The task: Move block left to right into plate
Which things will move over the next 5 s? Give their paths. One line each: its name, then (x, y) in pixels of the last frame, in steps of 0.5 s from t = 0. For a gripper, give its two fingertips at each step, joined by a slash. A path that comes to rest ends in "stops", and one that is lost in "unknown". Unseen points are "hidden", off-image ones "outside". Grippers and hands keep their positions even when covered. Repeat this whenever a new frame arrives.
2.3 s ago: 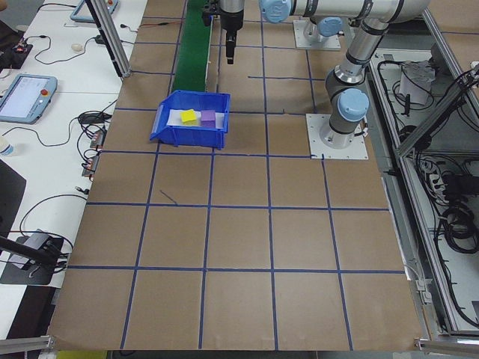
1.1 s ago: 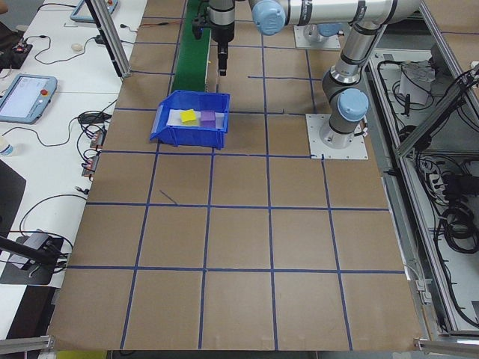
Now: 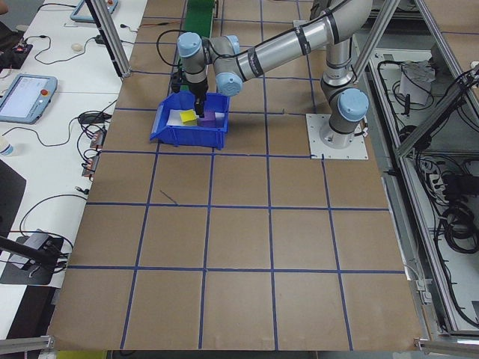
purple block: (208, 118) (208, 118) (207, 116) (204, 109) (197, 86) (195, 80) (194, 77) (192, 74) (192, 70) (192, 67) (193, 63)
robot gripper: (201, 117)/(201, 111) (204, 124)/(203, 117) (204, 122)/(204, 115) (203, 115)/(202, 107) (196, 91)/(196, 83) (194, 85)/(194, 77) (193, 81)/(193, 74) (191, 79)/(191, 72) (186, 84)/(186, 77) (180, 89)/(180, 82) (181, 98)/(180, 91)

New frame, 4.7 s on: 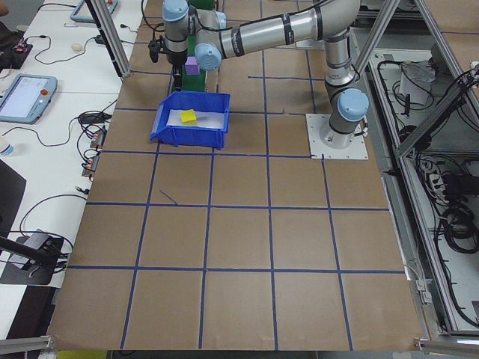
purple block: (192, 66) (193, 61) (193, 57) (194, 53) hidden hidden hidden hidden hidden hidden (198, 25)
yellow block: (189, 117) (189, 117) (189, 117) (187, 115) (181, 106) (185, 94) (190, 82) (193, 74) (193, 73) (193, 69) (194, 65)
robot gripper: (178, 91)/(178, 84) (183, 103)/(182, 96) (187, 115)/(185, 108) (189, 122)/(186, 114) (182, 111)/(180, 104) (186, 99)/(184, 92) (189, 87)/(188, 79) (192, 78)/(192, 70) (195, 74)/(195, 66) (205, 69)/(205, 62) (219, 64)/(219, 58)

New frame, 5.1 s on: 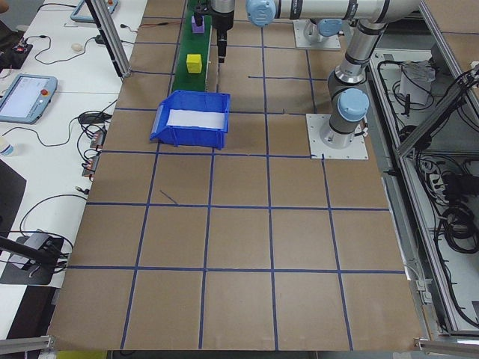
purple block: (198, 25) (199, 21) (199, 17) (199, 13) (200, 10) (200, 7) hidden hidden hidden hidden hidden
yellow block: (194, 64) (195, 59) (195, 54) (196, 50) (196, 46) (197, 42) (197, 38) (198, 33) (198, 30) (199, 26) (200, 22)

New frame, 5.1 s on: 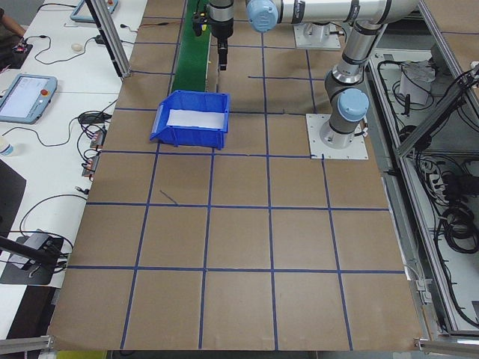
yellow block: (200, 21) (200, 17) (201, 14) (201, 10) (202, 6) (202, 3) hidden hidden hidden hidden hidden

